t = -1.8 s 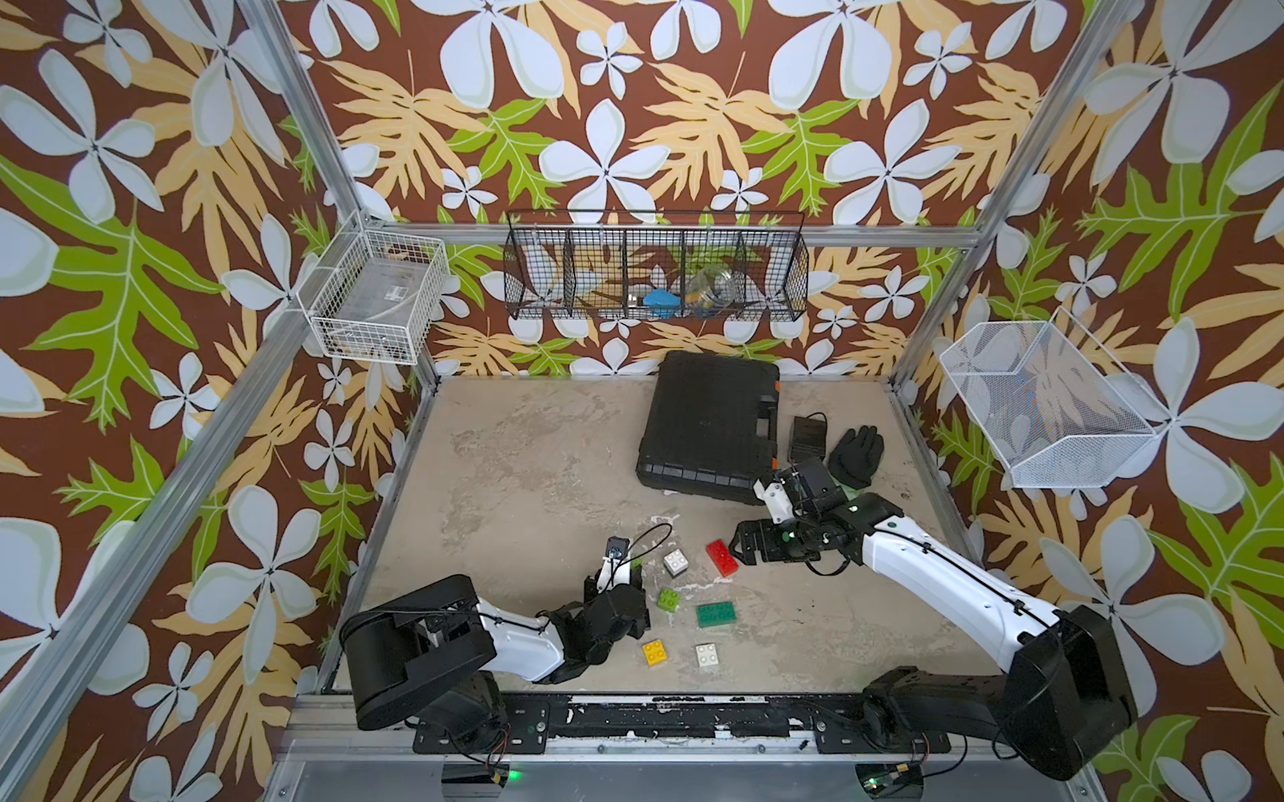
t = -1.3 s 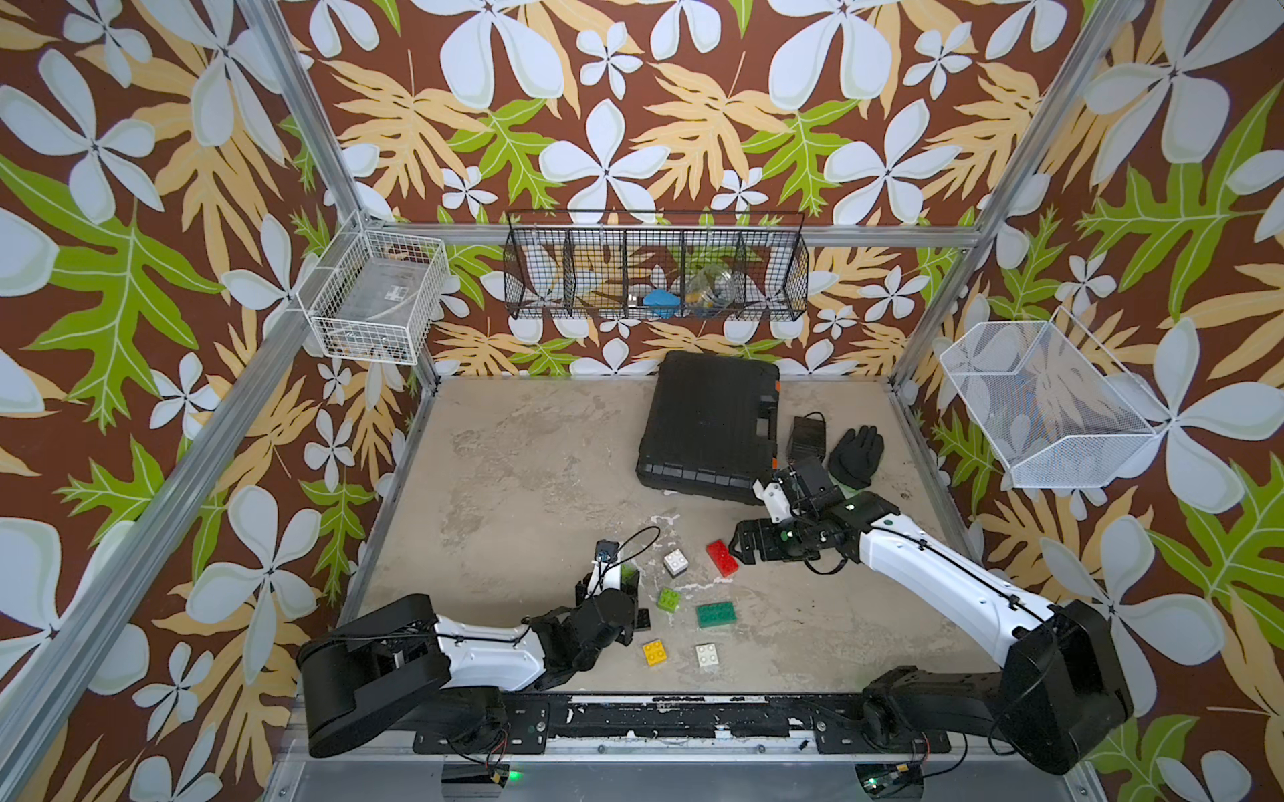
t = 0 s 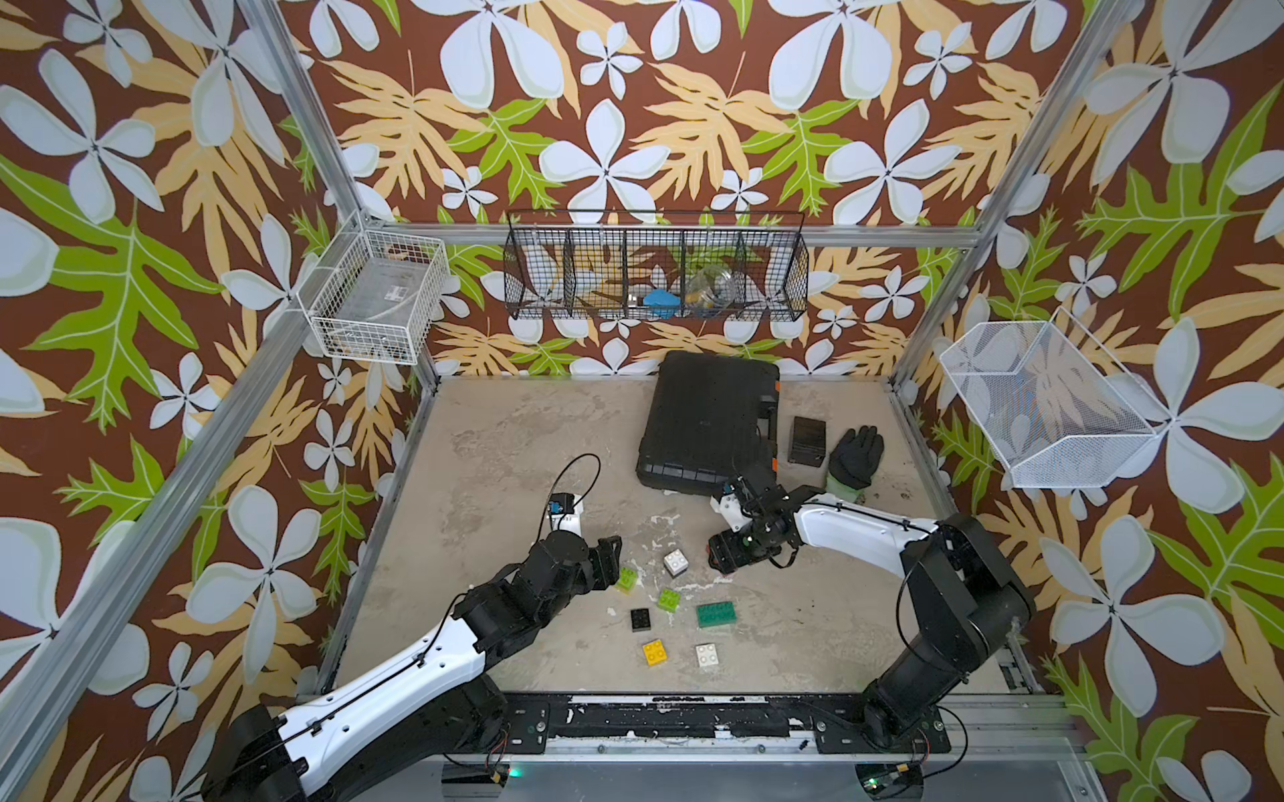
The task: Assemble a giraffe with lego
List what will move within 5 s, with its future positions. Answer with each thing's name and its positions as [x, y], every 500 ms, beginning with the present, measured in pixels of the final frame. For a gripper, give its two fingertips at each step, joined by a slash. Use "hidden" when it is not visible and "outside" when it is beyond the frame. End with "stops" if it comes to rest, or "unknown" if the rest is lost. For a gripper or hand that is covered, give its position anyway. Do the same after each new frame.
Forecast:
long red lego brick: hidden [724, 559] hidden hidden [724, 539] [724, 535] [721, 524] [712, 514] [702, 515] hidden [620, 553]
robot's left gripper: [585, 541]/[619, 540] [574, 544]/[608, 540] [592, 567]/[629, 567] [611, 567]/[649, 579] [611, 572]/[641, 583] [620, 571]/[636, 576] [612, 563]/[630, 564] [608, 548]/[650, 546] [552, 560]/[594, 551] [544, 567]/[584, 554] [544, 575]/[577, 559]
robot's right gripper: [711, 564]/[741, 553] [711, 556]/[727, 548] [712, 561]/[723, 554] [715, 547]/[727, 538] [717, 542]/[730, 532] [718, 536]/[731, 527] [714, 526]/[727, 517] [710, 513]/[723, 503] [665, 535]/[674, 521] [627, 554]/[633, 538] [616, 562]/[620, 547]

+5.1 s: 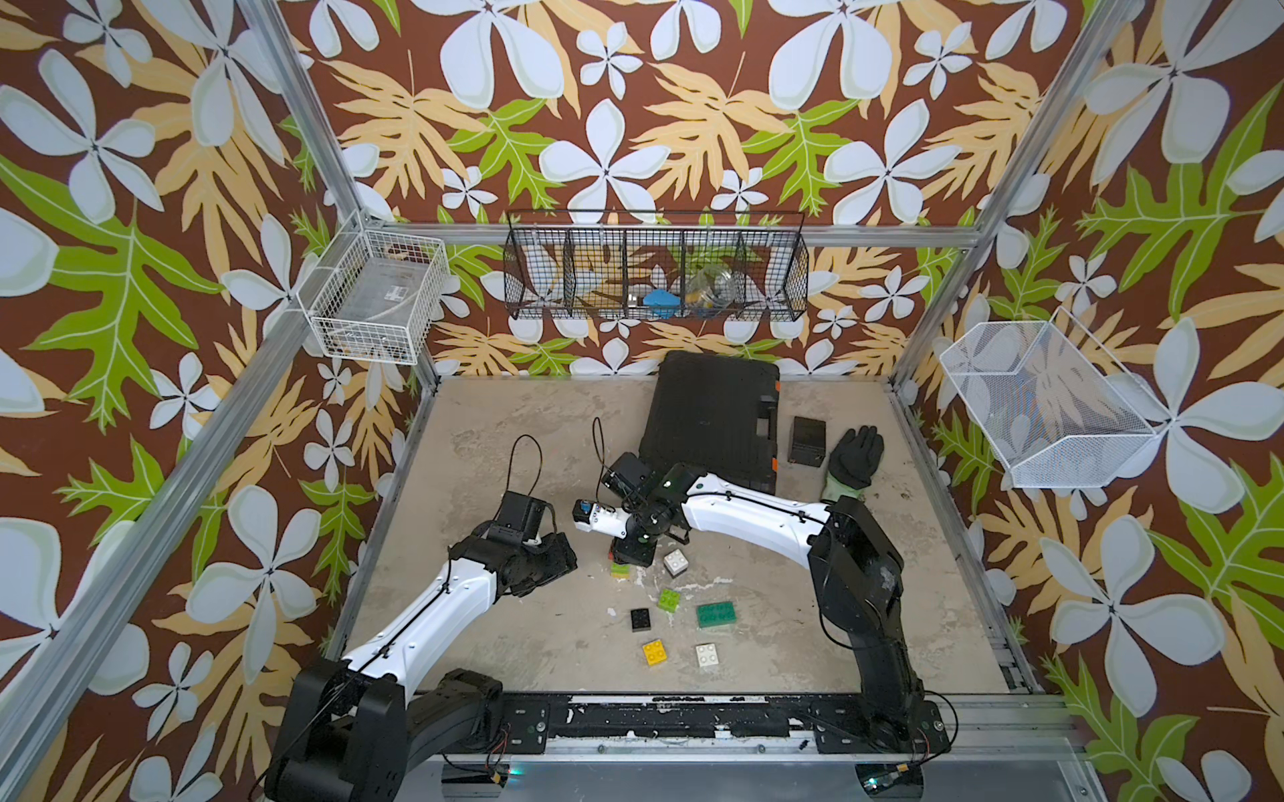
robot's left gripper: [543, 574]/[575, 557] [540, 571]/[571, 555] [540, 573]/[571, 556] [540, 573]/[570, 557] [540, 574]/[571, 558] [542, 574]/[573, 558] [555, 576]/[585, 560] [564, 579]/[592, 565] [565, 580]/[592, 566] [568, 581]/[595, 567] [575, 593]/[600, 575]
robot's right gripper: [617, 560]/[621, 545] [621, 562]/[625, 547] [619, 568]/[623, 552] [618, 567]/[622, 551] [619, 569]/[623, 553] [620, 573]/[623, 557] [620, 579]/[623, 563] [618, 579]/[621, 563] [617, 585]/[620, 569] stops

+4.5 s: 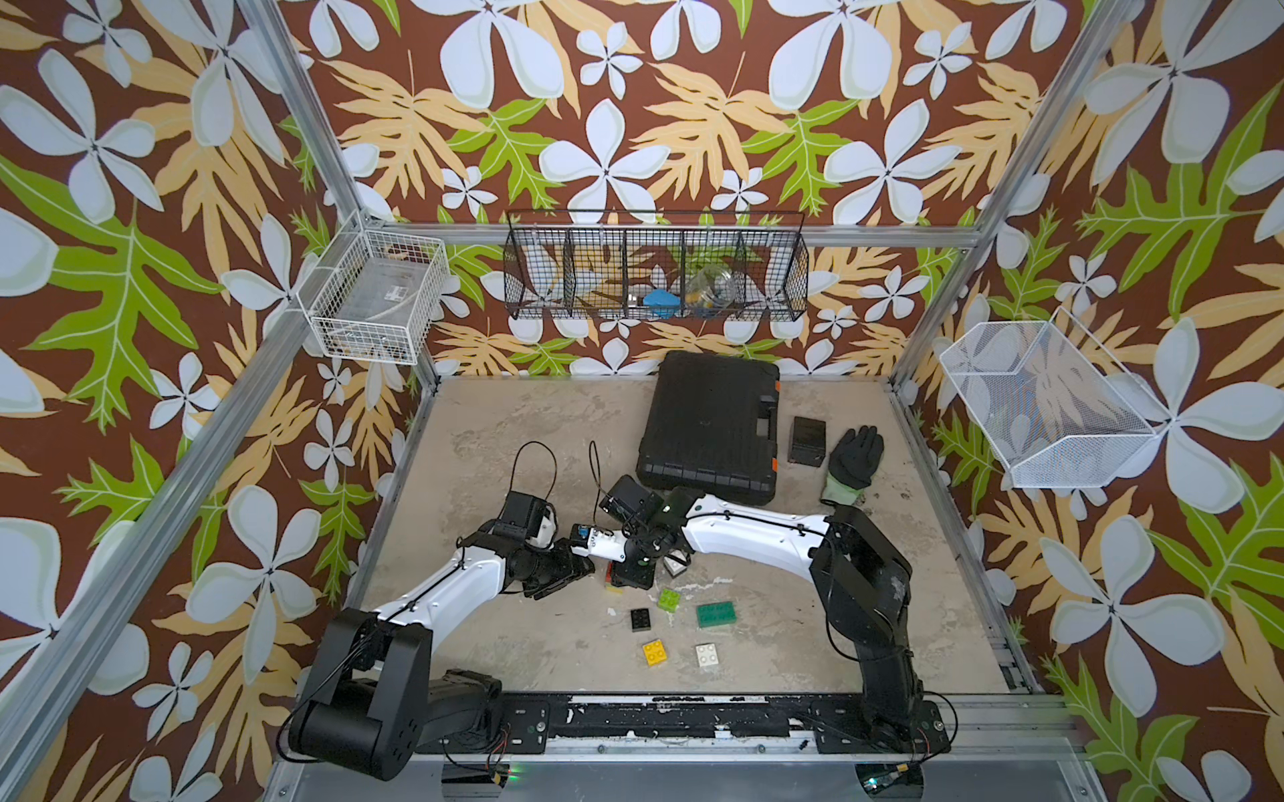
white lego brick: [676, 561] [676, 561] [676, 561] hidden hidden hidden hidden [662, 583] stops
robot's left gripper: [568, 581]/[595, 567] [576, 591]/[601, 573] [577, 579]/[602, 563] [565, 549]/[598, 532] [575, 547]/[608, 532] [572, 545]/[606, 528] [573, 546]/[616, 534] [578, 559]/[625, 549] [601, 562]/[651, 560] [596, 569]/[647, 572] [599, 576]/[642, 580]
robot's right gripper: [618, 588]/[621, 572] [613, 592]/[617, 572] [618, 584]/[630, 550] [671, 571]/[701, 547] [670, 571]/[697, 550] [676, 567]/[686, 556] [663, 594]/[670, 579] [663, 597]/[676, 569] [679, 582]/[703, 559] [697, 555]/[725, 542] [701, 548]/[730, 537]

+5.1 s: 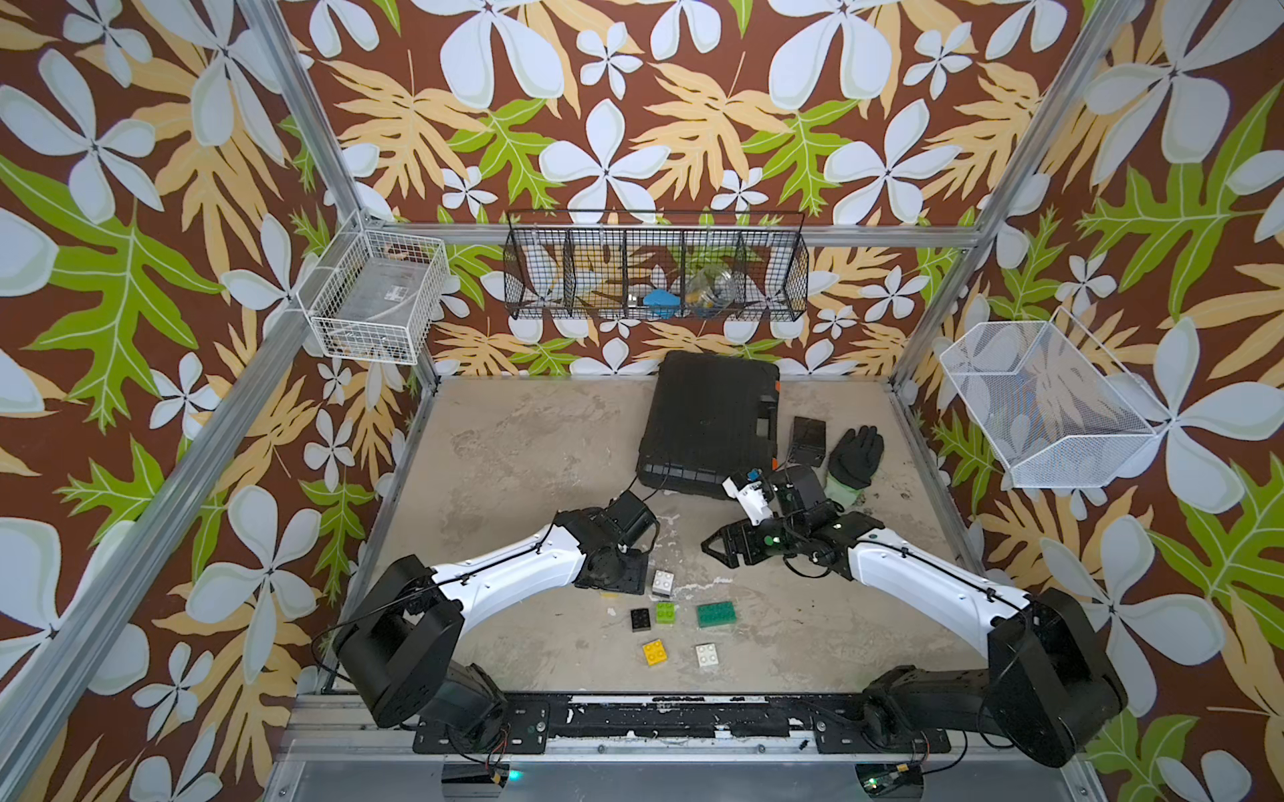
lime green lego brick: [612, 585] hidden hidden [639, 582] hidden hidden hidden hidden [634, 577] [634, 577] hidden
robot's left gripper: [601, 576]/[640, 580] [612, 562]/[647, 566] [634, 570]/[669, 577] stops
robot's right gripper: [703, 547]/[731, 536] [708, 549]/[737, 539] [718, 548]/[748, 541] [721, 548]/[751, 542] [723, 548]/[753, 542] [723, 548]/[752, 543] [722, 547]/[752, 542] [722, 548]/[751, 542] [722, 548]/[751, 542] [721, 544]/[750, 538] [726, 534]/[756, 529]

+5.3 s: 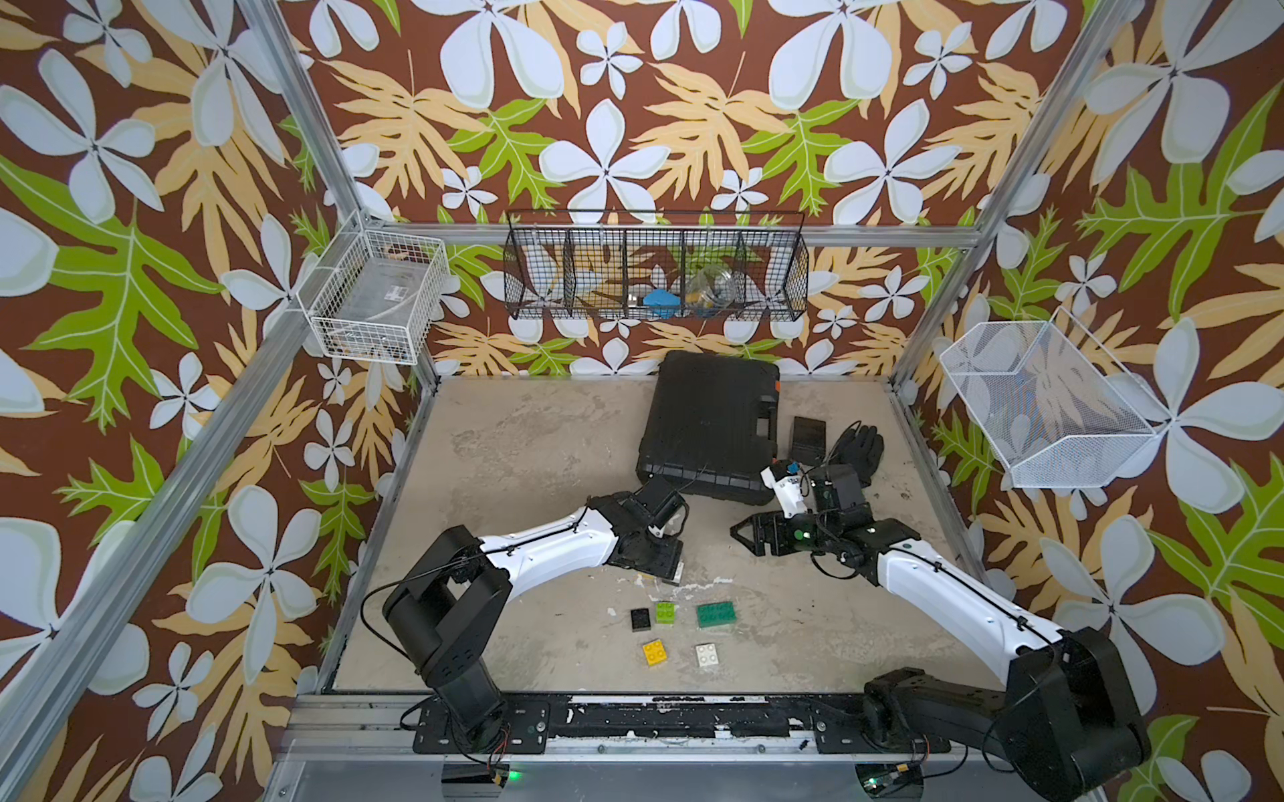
robot's left gripper: [639, 563]/[671, 572] [638, 563]/[674, 572] [624, 565]/[669, 576] [614, 563]/[661, 573] [591, 605]/[636, 605] [603, 616]/[645, 615] [615, 616]/[654, 616] [624, 619]/[656, 620] [622, 616]/[650, 617] [624, 610]/[644, 611] [627, 564]/[647, 567]
robot's right gripper: [732, 531]/[762, 526] [735, 523]/[766, 518] [736, 522]/[767, 517] [735, 548]/[771, 541] [726, 585]/[765, 582] [718, 570]/[757, 568] [722, 548]/[761, 547] [736, 545]/[774, 546] stops

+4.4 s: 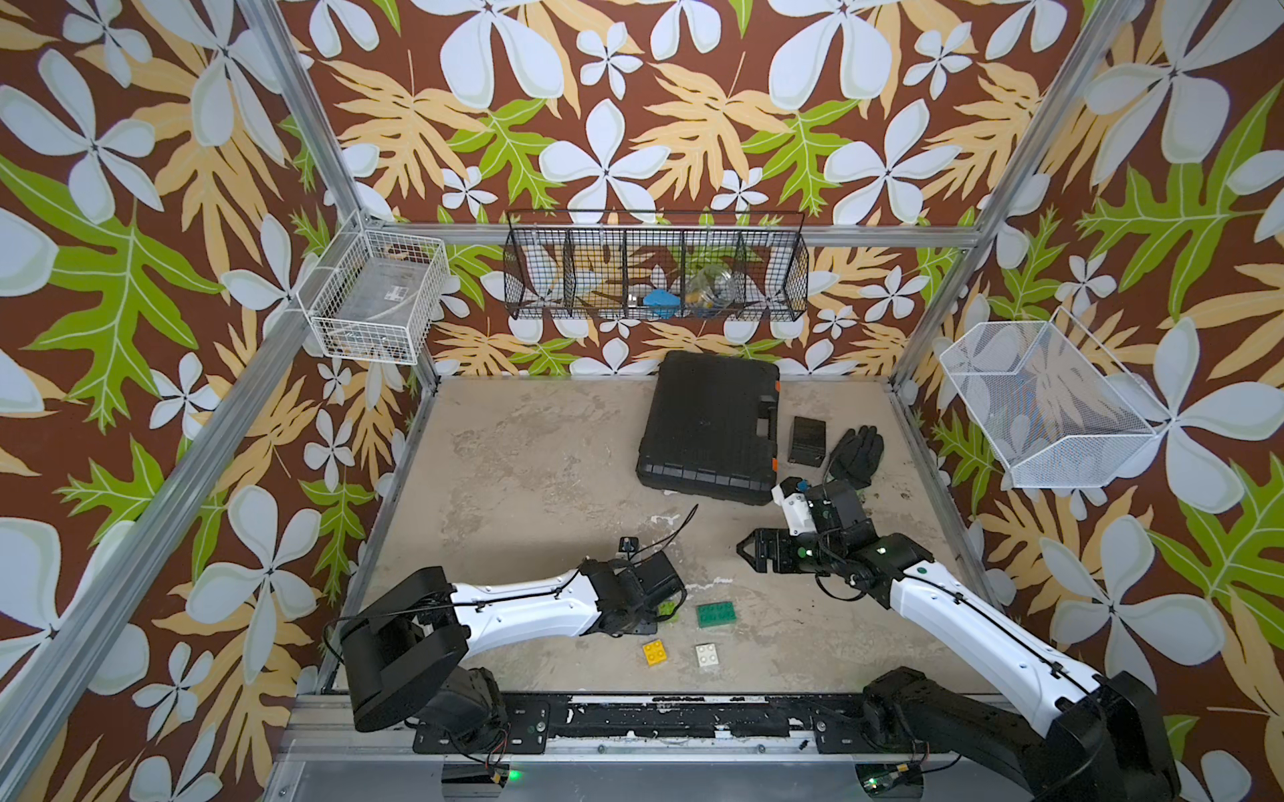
robot's left gripper: [624, 614]/[643, 615] [627, 573]/[647, 576] [634, 552]/[652, 559] [629, 562]/[647, 569] [633, 561]/[650, 568] [640, 559]/[657, 565] [636, 544]/[667, 555] [619, 598]/[661, 605] [626, 652]/[669, 647] [634, 649]/[671, 644] [645, 652]/[669, 648]
robot's right gripper: [738, 548]/[776, 549] [740, 550]/[777, 551] [744, 550]/[783, 550] [743, 549]/[781, 550] [742, 547]/[780, 548] [746, 546]/[784, 548] [748, 543]/[786, 545] [752, 542]/[790, 540] [742, 561]/[779, 555] [743, 575]/[780, 569] [745, 576]/[783, 570]

